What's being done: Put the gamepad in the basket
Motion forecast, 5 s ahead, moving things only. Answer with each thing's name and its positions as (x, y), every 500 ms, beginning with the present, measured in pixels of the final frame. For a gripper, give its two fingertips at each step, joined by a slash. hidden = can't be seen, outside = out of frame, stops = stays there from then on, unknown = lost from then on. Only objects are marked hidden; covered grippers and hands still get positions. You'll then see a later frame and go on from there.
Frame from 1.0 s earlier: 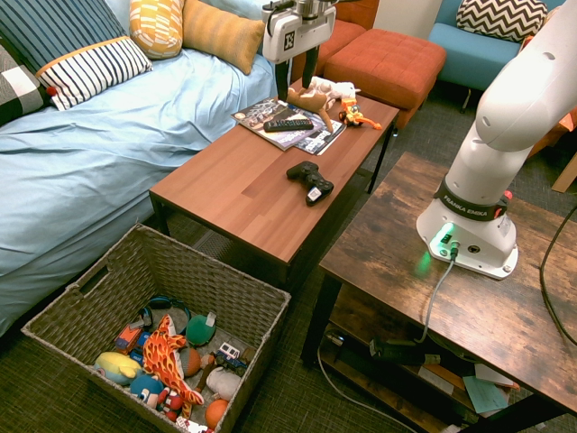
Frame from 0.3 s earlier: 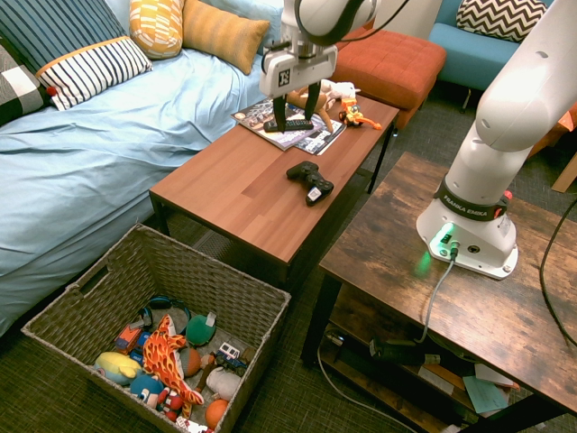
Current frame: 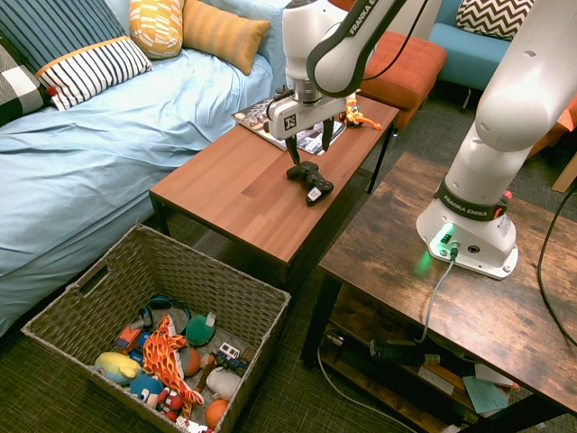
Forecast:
black gamepad: (310, 181) (310, 181) (310, 181) (310, 181) (297, 167) (283, 153) (258, 144) (168, 177) (142, 257) (154, 283) (165, 309)
gripper: (322, 147)/(297, 160) (333, 164)/(307, 175) (326, 176)/(301, 185) (324, 178)/(299, 185) (320, 179)/(295, 187) (314, 174)/(299, 178) (262, 130)/(245, 136) (173, 168)/(155, 181) (148, 244)/(132, 261) (159, 282)/(146, 300) (172, 299)/(159, 316)

